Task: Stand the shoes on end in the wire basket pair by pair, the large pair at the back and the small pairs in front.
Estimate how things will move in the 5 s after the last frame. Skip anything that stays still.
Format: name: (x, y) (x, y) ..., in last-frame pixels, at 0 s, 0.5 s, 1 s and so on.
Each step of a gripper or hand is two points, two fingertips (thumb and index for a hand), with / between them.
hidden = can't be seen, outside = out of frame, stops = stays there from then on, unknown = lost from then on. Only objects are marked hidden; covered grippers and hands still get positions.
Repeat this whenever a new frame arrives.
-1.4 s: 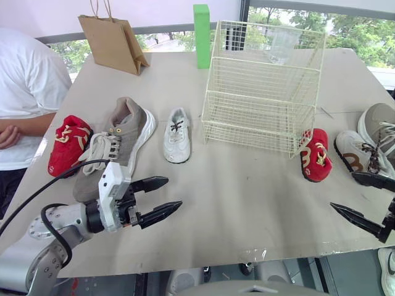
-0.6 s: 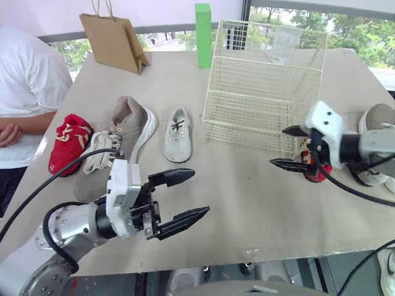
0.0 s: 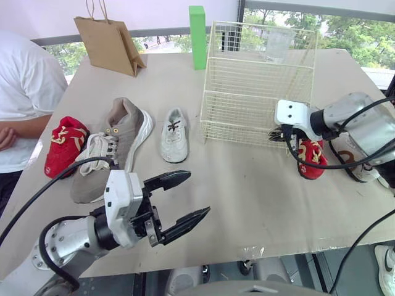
cream wire basket: (259, 88) (249, 93) (240, 99) (235, 102) (237, 102) (238, 102) (238, 102) (236, 102) (239, 102) (237, 102) (234, 101)
large grey sneaker: (378, 142) (377, 141) (376, 141) (377, 141) (378, 142) (380, 143) (380, 143) (377, 143) (384, 138) (382, 75) (344, 47)
left gripper: (191, 173)/(210, 208) (186, 174)/(205, 208) (180, 175)/(200, 208) (187, 171)/(205, 205) (212, 161)/(227, 196) (237, 150)/(248, 187) (250, 143)/(258, 180) (244, 141)/(252, 178) (243, 136)/(252, 170) (234, 89)/(242, 103) (221, 64)/(228, 68)
right gripper: (270, 134)/(268, 139) (264, 139)/(265, 147) (259, 145)/(261, 155) (256, 148)/(259, 160) outside outside outside outside outside outside outside

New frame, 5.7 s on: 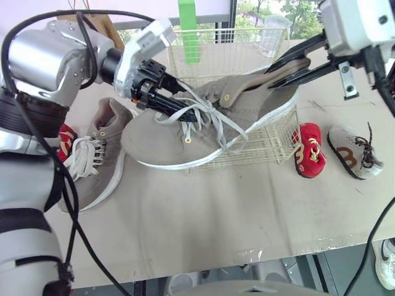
cream wire basket: (233, 100) (237, 99) (235, 100) (233, 100) (230, 101) (231, 101) (233, 102) (234, 103) (240, 104) (246, 104) (251, 104)
large grey sneaker: (215, 116) (226, 95) (232, 57) (245, 48) (265, 11) (259, 30) (260, 45) (265, 55) (274, 58) (282, 60) (287, 59)
large grey sneaker: (101, 154) (105, 152) (105, 152) (104, 153) (101, 153) (102, 153) (101, 153) (101, 154) (106, 151) (112, 149) (122, 143)
small white sneaker: (354, 152) (355, 152) (352, 151) (352, 151) (348, 149) (349, 150) (349, 150) (348, 149) (354, 152) (360, 155) (364, 158)
small white sneaker: (167, 137) (170, 136) (169, 136) (168, 136) (166, 137) (167, 137) (166, 137) (165, 136) (169, 135) (173, 134) (176, 134)
left gripper: (196, 99)/(202, 117) (204, 87)/(211, 95) (210, 47)/(217, 53) (203, 74)/(212, 87) (186, 135)/(199, 150) (181, 134)/(195, 153) (162, 128)/(179, 143) (136, 122)/(157, 131) (114, 130)/(127, 136) (101, 139)/(106, 142) (113, 139)/(116, 136)
right gripper: (264, 73)/(268, 88) (276, 42)/(272, 72) (263, 47)/(247, 56) (252, 39)/(246, 46) outside (259, 32)/(254, 37) (283, 28)/(273, 46) (320, 14)/(305, 50) (290, 68)/(281, 116) (260, 118)/(256, 174) (262, 125)/(254, 175)
person's hand: outside (1, 129)/(5, 132) (1, 131)/(5, 134) (1, 132)/(5, 136) (0, 139)/(3, 143) (0, 136)/(4, 140) (0, 137)/(3, 140) (0, 138)/(3, 142) outside outside (2, 124)/(8, 127)

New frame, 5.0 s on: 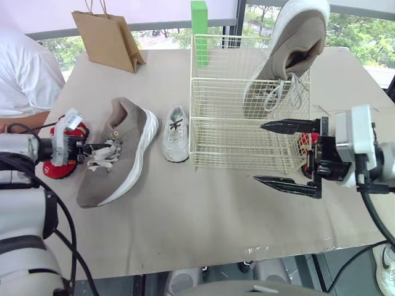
cream wire basket: (250, 104) (259, 105) (257, 105) (255, 105) (252, 105) stops
large grey sneaker: (286, 59) (294, 60) (292, 60) (289, 60) (286, 60) stops
large grey sneaker: (118, 152) (182, 15) (196, 27) (211, 38) (225, 49) (221, 53) (217, 57) stops
small white sneaker: (364, 158) (368, 160) (365, 159) (362, 158) (359, 157) (358, 157) (357, 156) (359, 157) (360, 159) (341, 165) (284, 173)
small white sneaker: (176, 134) (184, 132) (182, 133) (181, 133) (180, 134) stops
left gripper: (110, 149)/(112, 146) (154, 0)/(160, 0) (171, 22)/(183, 28) (187, 43)/(205, 57) (203, 65)/(228, 85) (213, 116)/(228, 142) (223, 166)/(228, 199) (221, 174)/(227, 211) (227, 166)/(233, 201) (223, 156)/(230, 180) (218, 140)/(223, 139)
right gripper: (260, 126)/(253, 177) (291, 105)/(273, 147) (307, 105)/(284, 143) (323, 105)/(296, 139) (339, 105)/(307, 135) (354, 129)/(322, 153) (368, 152)/(336, 171) (383, 163)/(351, 173) (378, 168)/(357, 173) (356, 169)/(348, 175) (300, 155)/(303, 172)
person's hand: (2, 125)/(7, 128) (5, 118)/(11, 125) (8, 120)/(14, 125) (10, 122)/(16, 126) (13, 124)/(19, 127) (11, 126)/(16, 128) (9, 127)/(14, 129) (10, 127)/(16, 129) (11, 127)/(16, 129) (13, 125)/(19, 128) outside

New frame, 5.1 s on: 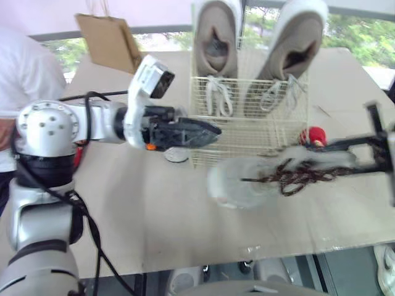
small white sneaker: (273, 175) (223, 162) (237, 106) (240, 78) (239, 78) (237, 82) (236, 86) (255, 78) (273, 69) (291, 64) (294, 80)
left gripper: (217, 137)/(222, 131) (219, 149)/(225, 157) (225, 102)/(233, 110) (224, 77)/(235, 86) (223, 77)/(234, 86) (222, 82)/(233, 91) (221, 86)/(231, 95) (220, 94)/(233, 106) (220, 102)/(234, 118) (215, 120)/(230, 142) (205, 138)/(220, 166)
right gripper: (289, 152)/(294, 171) (246, 133)/(257, 149) (256, 103)/(251, 131) (258, 96)/(249, 108) (254, 95)/(245, 103) (250, 95)/(239, 102) (246, 94)/(234, 102) (265, 88)/(255, 95) (284, 82)/(277, 88) (303, 77)/(297, 83) (308, 89)/(301, 96)

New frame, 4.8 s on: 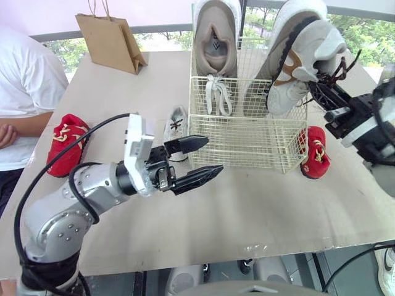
cream wire basket: (249, 104) (249, 104) (249, 104) (254, 104) (259, 105) (259, 105) (259, 105) (257, 106) stops
large grey sneaker: (286, 57) (286, 57) (286, 57) (293, 58) (298, 59) (298, 59) (298, 59) (294, 60) (294, 60) (293, 60) (291, 59)
large grey sneaker: (217, 55) (216, 55) (217, 55) (223, 55) (228, 54) (229, 54) (229, 54) (227, 57) (226, 57) (225, 57) (223, 56)
small white sneaker: (302, 65) (282, 102) (275, 106) (281, 107) (285, 109) (285, 109) (285, 109) (283, 110) stops
small white sneaker: (177, 134) (176, 134) (177, 134) (179, 133) (170, 110) (174, 70) (230, 55) (233, 91) (228, 104) stops
small red shoe: (314, 153) (314, 153) (315, 153) (318, 155) (322, 156) (322, 156) (322, 156) (320, 157) (320, 157) stops
left gripper: (209, 140)/(223, 167) (199, 135)/(216, 164) (162, 126)/(182, 138) (164, 134)/(172, 136) (163, 110)/(168, 114) (161, 74)/(166, 81) (206, 60)/(212, 75) (215, 88)/(221, 104) (199, 93)/(218, 112) (212, 138)/(224, 162) (228, 173)/(235, 203)
right gripper: (316, 75)/(309, 84) (295, 110)/(288, 115) (303, 114)/(277, 125) (289, 134)/(277, 171) (282, 137)/(271, 178) (286, 137)/(273, 174) (296, 133)/(280, 168) (307, 133)/(286, 165) (299, 134)/(282, 165) (324, 144)/(303, 162) (345, 147)/(322, 155)
person's hand: (6, 125)/(12, 127) (6, 126)/(11, 128) (7, 126)/(12, 128) (10, 121)/(16, 125) (13, 119)/(19, 122) (15, 118)/(21, 121) (18, 117)/(23, 121) (20, 120)/(25, 123) (20, 120)/(25, 123) (19, 122)/(24, 125) (17, 124)/(22, 127)

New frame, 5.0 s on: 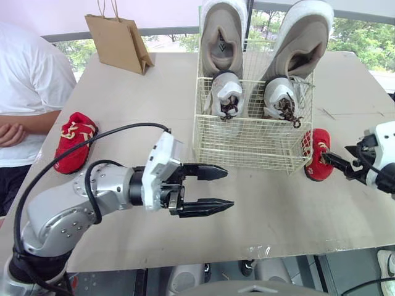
small red shoe: (317, 155) (319, 154) (334, 159) (334, 165) (298, 159) (261, 152) (238, 130) (235, 82) (237, 60) (244, 55) (250, 51)
left gripper: (228, 173)/(235, 203) (234, 173)/(243, 201) (236, 170)/(246, 199) (237, 164)/(247, 190) (234, 153)/(242, 173) (230, 143)/(238, 156) (225, 123)/(231, 131) (215, 90)/(221, 94) (213, 72)/(221, 76) (217, 66)/(227, 72) (221, 59)/(234, 68)
right gripper: (345, 147)/(322, 155) (339, 149)/(320, 160) (339, 162)/(327, 174) (340, 172)/(333, 181) (313, 158)/(307, 166) (285, 144)/(281, 152) (273, 127)/(267, 140) (281, 105)/(270, 134) (277, 90)/(265, 118) (264, 79)/(255, 96) (252, 68)/(245, 73)
person's hand: (17, 124)/(22, 127) (16, 125)/(21, 128) (17, 124)/(22, 127) (18, 123)/(23, 126) (15, 124)/(20, 127) (11, 126)/(16, 128) (9, 126)/(14, 129) outside outside outside (9, 126)/(14, 129)

